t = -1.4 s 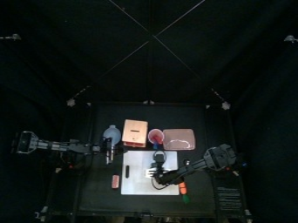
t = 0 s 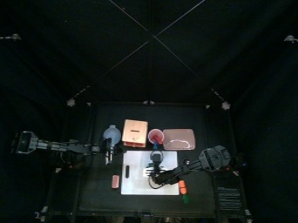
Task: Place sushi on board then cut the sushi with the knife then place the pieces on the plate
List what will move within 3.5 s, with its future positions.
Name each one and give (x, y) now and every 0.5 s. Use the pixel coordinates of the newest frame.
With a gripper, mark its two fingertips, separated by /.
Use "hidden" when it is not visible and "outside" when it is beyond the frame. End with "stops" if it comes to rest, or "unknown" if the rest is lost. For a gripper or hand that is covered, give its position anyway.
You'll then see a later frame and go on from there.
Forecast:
right gripper: (148, 171)/(156, 171) (148, 164)/(158, 160) (148, 158)/(159, 148) (152, 149)/(162, 135) (153, 148)/(159, 133) (153, 146)/(157, 132) stops

